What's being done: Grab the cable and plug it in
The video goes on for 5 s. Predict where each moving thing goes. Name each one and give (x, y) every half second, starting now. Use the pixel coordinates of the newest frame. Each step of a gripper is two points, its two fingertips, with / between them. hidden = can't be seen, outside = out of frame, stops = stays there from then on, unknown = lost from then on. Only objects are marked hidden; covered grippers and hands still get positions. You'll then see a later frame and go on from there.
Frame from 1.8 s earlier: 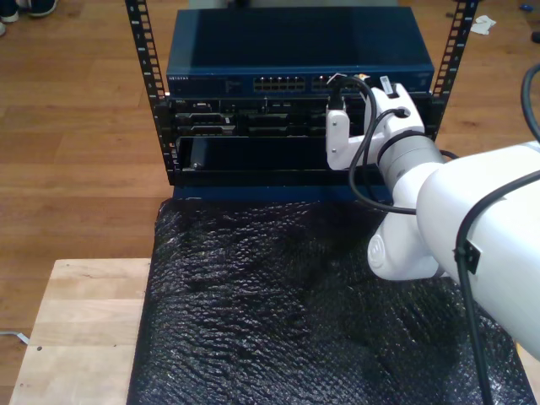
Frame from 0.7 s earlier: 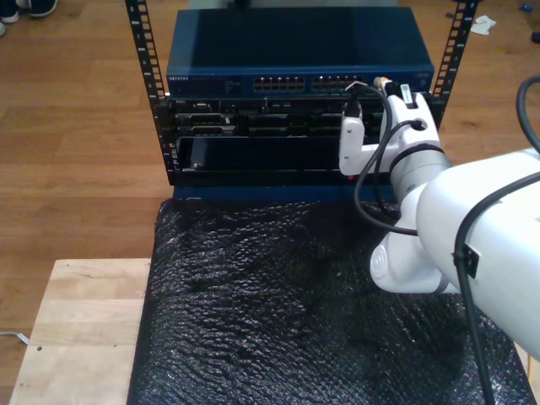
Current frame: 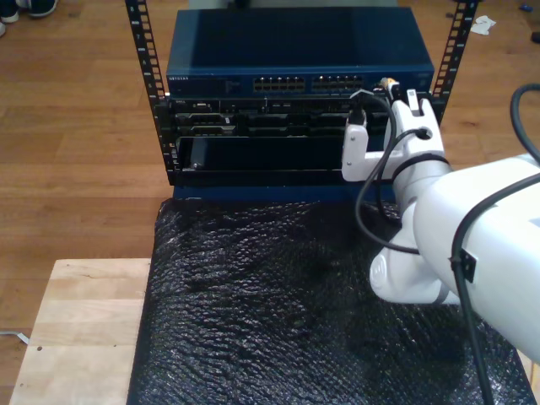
yellow ethernet cable: (456, 218) (455, 219) (450, 216) (446, 211) stops
robot gripper: (391, 81)/(390, 87) (386, 87)/(385, 93) (378, 85)/(377, 91) (371, 81)/(370, 87) (371, 86)/(369, 91) (367, 86)/(366, 92) (361, 86)/(360, 92) (356, 89)/(355, 95) (357, 91)/(356, 97) (359, 90)/(358, 96) (364, 87)/(363, 93)

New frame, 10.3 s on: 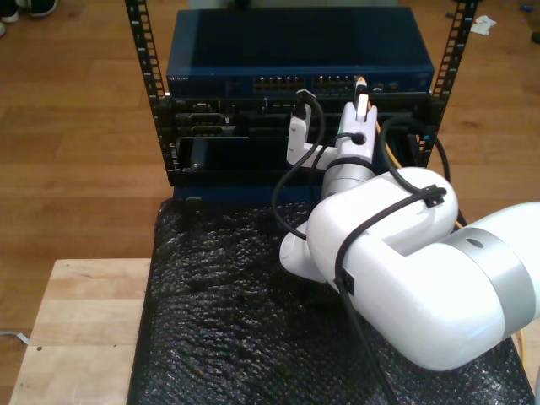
robot gripper: (361, 82)/(360, 88) (360, 81)/(359, 87) (365, 80)/(363, 94) (370, 79)/(366, 100) (408, 64)/(401, 94) (477, 40)/(467, 72) outside outside outside outside outside

